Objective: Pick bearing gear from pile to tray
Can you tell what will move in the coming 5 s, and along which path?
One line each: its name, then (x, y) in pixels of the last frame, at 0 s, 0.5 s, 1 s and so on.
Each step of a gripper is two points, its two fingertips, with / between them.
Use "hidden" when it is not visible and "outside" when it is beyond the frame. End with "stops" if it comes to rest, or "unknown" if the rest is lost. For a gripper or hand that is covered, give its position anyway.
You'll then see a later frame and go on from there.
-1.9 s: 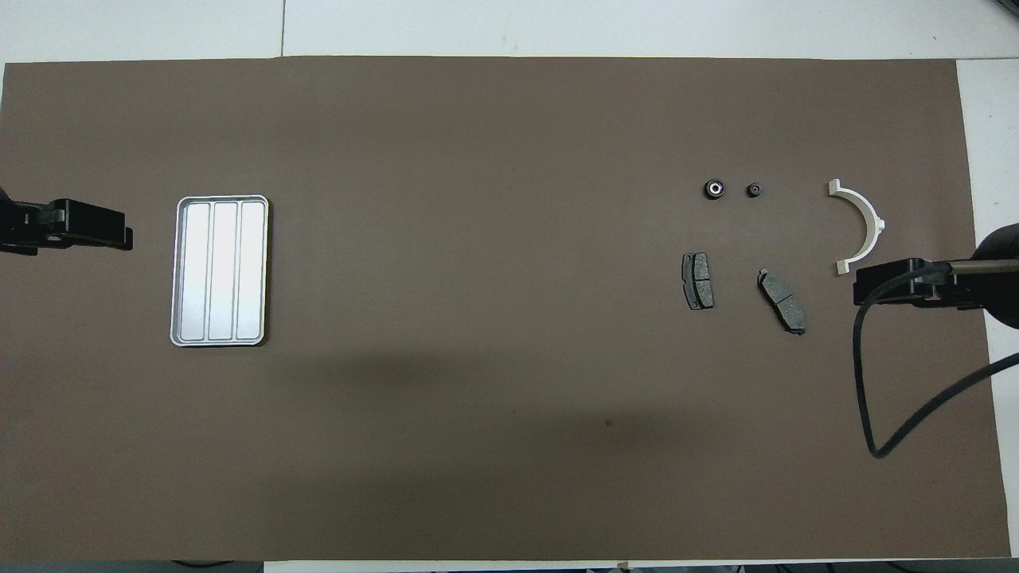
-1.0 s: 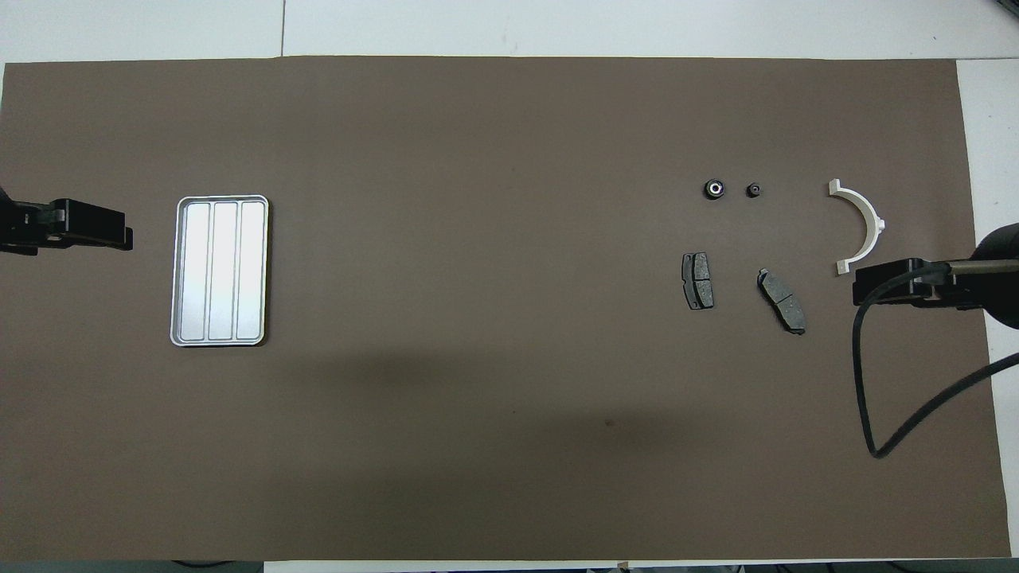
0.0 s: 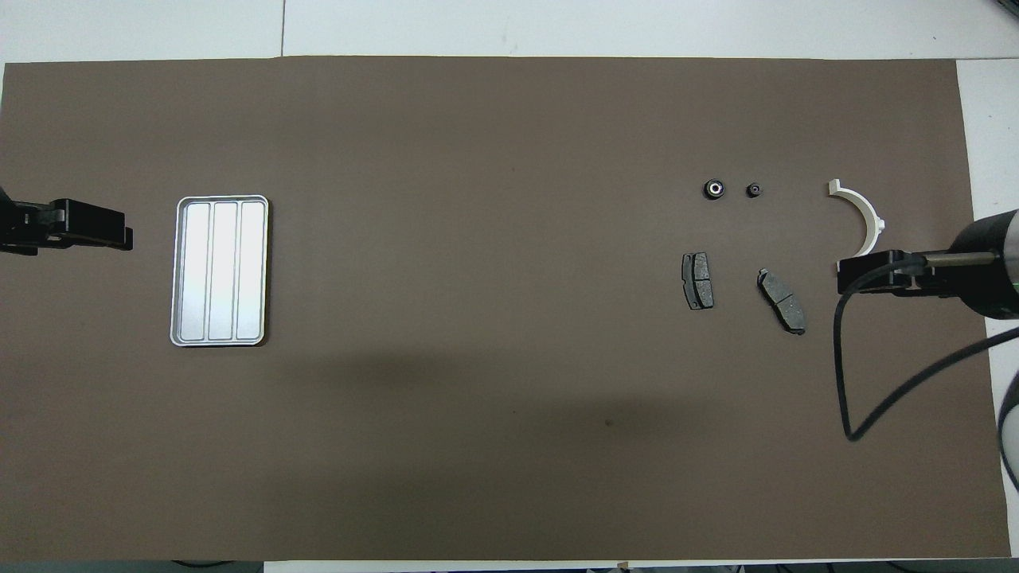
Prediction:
robot's left gripper: (120, 238)/(30, 243) (120, 238)/(30, 243) (120, 238)/(30, 243) (120, 238)/(30, 243) (120, 237)/(29, 243) (113, 237)/(23, 244) (120, 249)/(33, 257) (122, 249)/(35, 257) (99, 247)/(12, 257) (80, 248)/outside (76, 241)/outside
robot's right gripper: (943, 289)/(848, 286) (818, 235)/(748, 232) (756, 222)/(699, 211) (743, 219)/(690, 204) (744, 202)/(692, 188) (742, 200)/(691, 185) (731, 194)/(698, 183) (724, 190)/(705, 183) (725, 192)/(706, 186) (736, 195)/(712, 190) (636, 239)/(609, 230)

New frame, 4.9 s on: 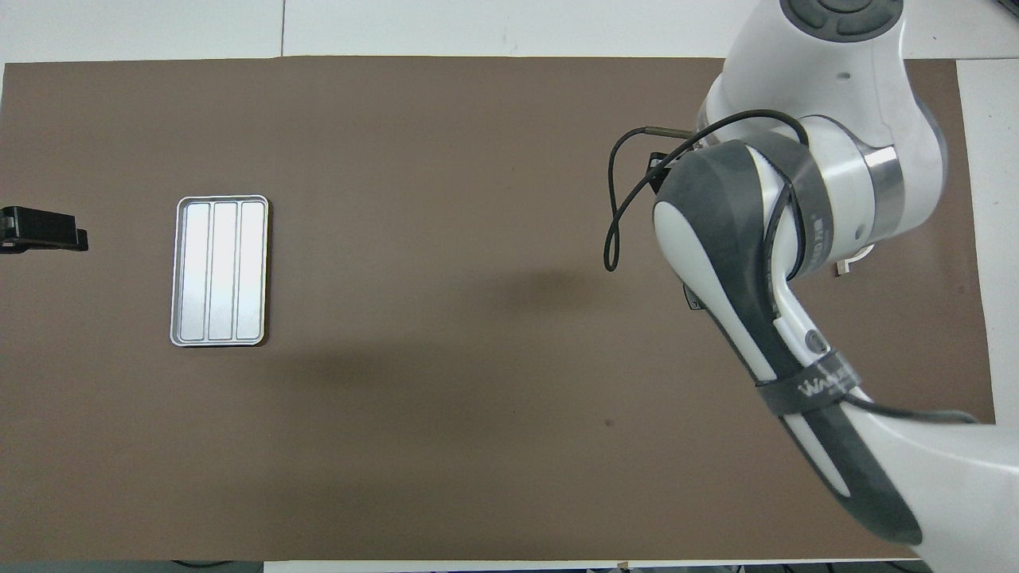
robot's left gripper: (74, 239)/outside (84, 242)/(0, 253) (99, 244)/(18, 254) (105, 243)/(25, 253) (124, 243)/(45, 254) (169, 240)/(91, 253) (377, 257)/(309, 272) (467, 284)/(410, 302) (491, 310)/(437, 329) (505, 314)/(452, 332) (496, 318)/(449, 335)
robot's right gripper: (663, 227)/(636, 219) (536, 286)/(514, 272) (507, 318)/(488, 305) (488, 326)/(471, 315) (490, 328)/(467, 312) (553, 277)/(503, 242) (743, 196)/(678, 181) (804, 195)/(744, 181) (801, 202)/(747, 186) (790, 199)/(738, 183) (780, 199)/(738, 185)

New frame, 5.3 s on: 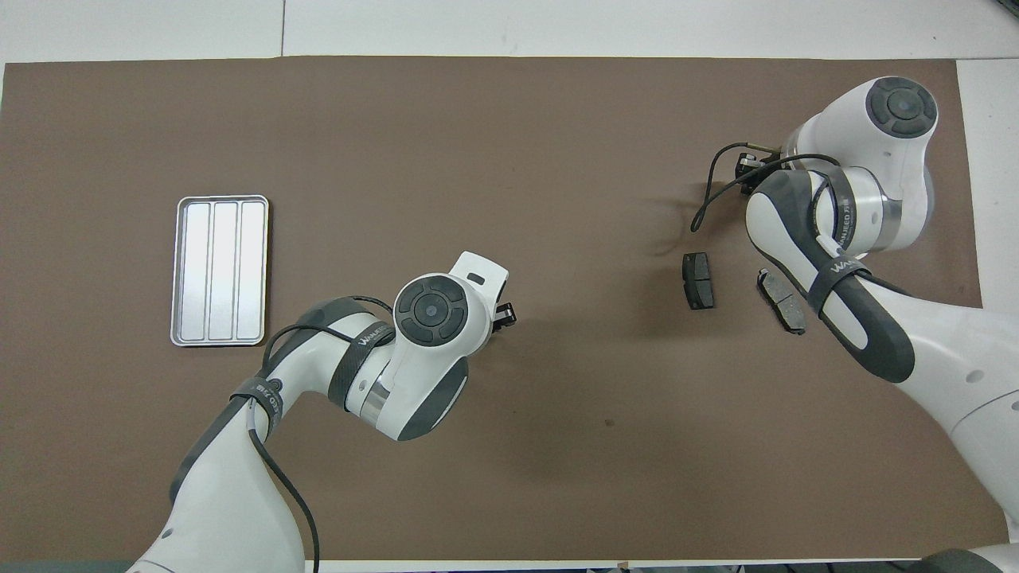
larger black bearing gear: hidden hidden (196, 242) (201, 261) (211, 292) (221, 296) (223, 296) (223, 296) (223, 296) hidden (223, 296)
robot's left gripper: (491, 320)/(452, 334) (467, 306)/(447, 313) (227, 243)/(201, 246) (180, 284)/(157, 284) (211, 292)/(189, 292) (225, 296)/(203, 296) (228, 298)/(207, 298) (232, 298)/(207, 298) (275, 257)/(212, 265) (456, 289)/(394, 305) (488, 270)/(434, 286)
robot's right gripper: (768, 194)/(746, 187) (763, 193)/(750, 188) (777, 191)/(763, 188) (695, 208)/(679, 204) (556, 257)/(541, 249) (498, 288)/(487, 280) (486, 292)/(475, 285) (499, 294)/(468, 271) (565, 227)/(518, 190) (632, 199)/(578, 170) (735, 179)/(673, 167)

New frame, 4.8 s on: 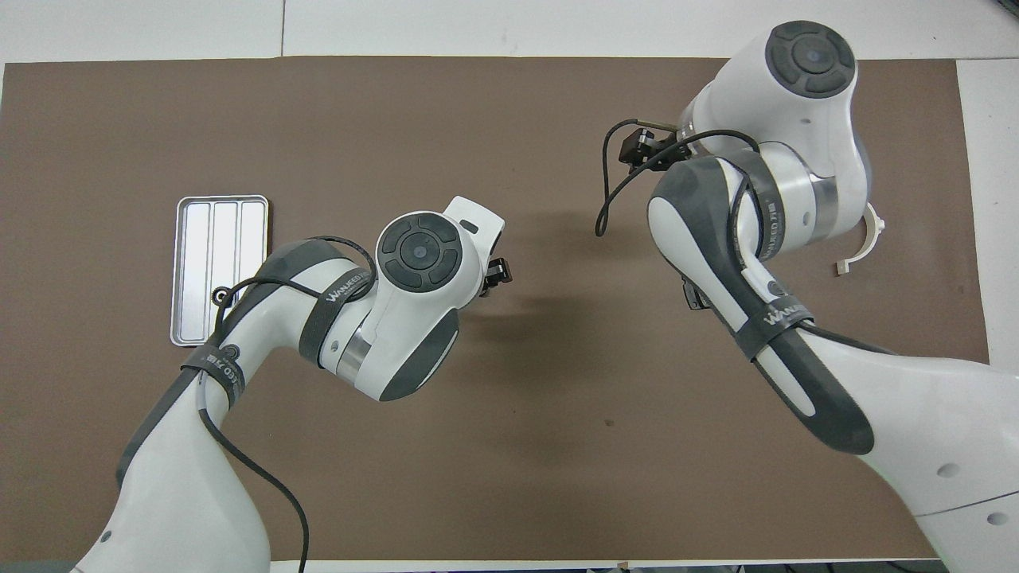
smaller black bearing gear: (481, 290) (481, 290) hidden hidden hidden hidden (199, 223) (211, 232) (221, 238) stops
robot's left gripper: (485, 278)/(429, 295) (491, 267)/(437, 283) (499, 279)/(451, 293) (494, 290)/(458, 300) (475, 279)/(465, 282) (350, 225)/(337, 227) (191, 222)/(179, 222) (213, 239)/(202, 240) (222, 241)/(211, 242) stops
robot's right gripper: (692, 187)/(634, 169) (757, 175)/(694, 166) (808, 174)/(740, 172) (905, 238)/(820, 241) (956, 267)/(861, 276) (953, 295)/(859, 302) (958, 299)/(863, 305) (958, 298)/(862, 305) (958, 282)/(863, 288) stops

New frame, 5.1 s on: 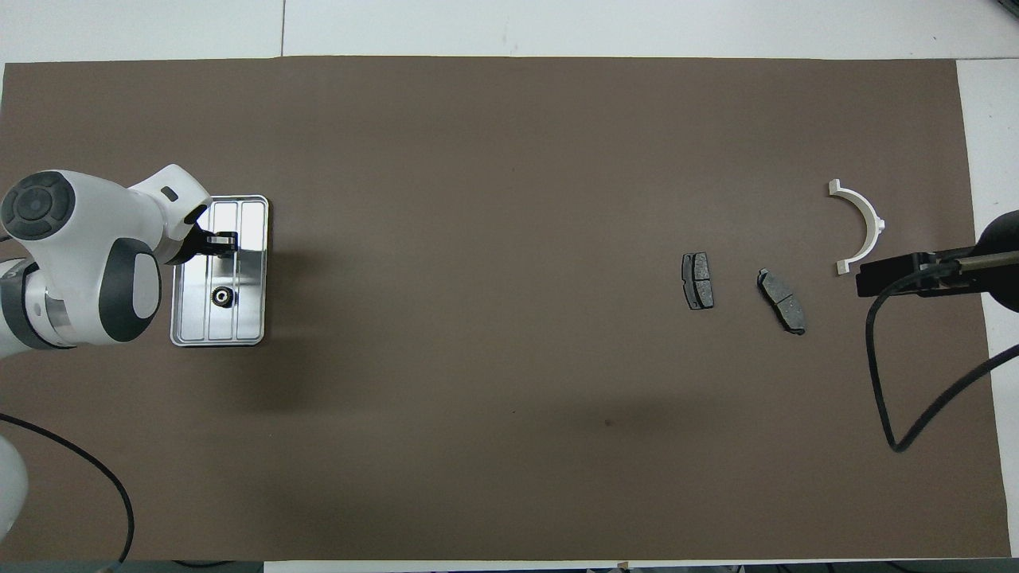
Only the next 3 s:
robot's left gripper: (223, 246)/(212, 247) (229, 243)/(193, 244) (89, 175)/(5, 189) (68, 254)/outside (119, 225)/(32, 234) (150, 239)/(65, 243) (151, 234)/(66, 239)

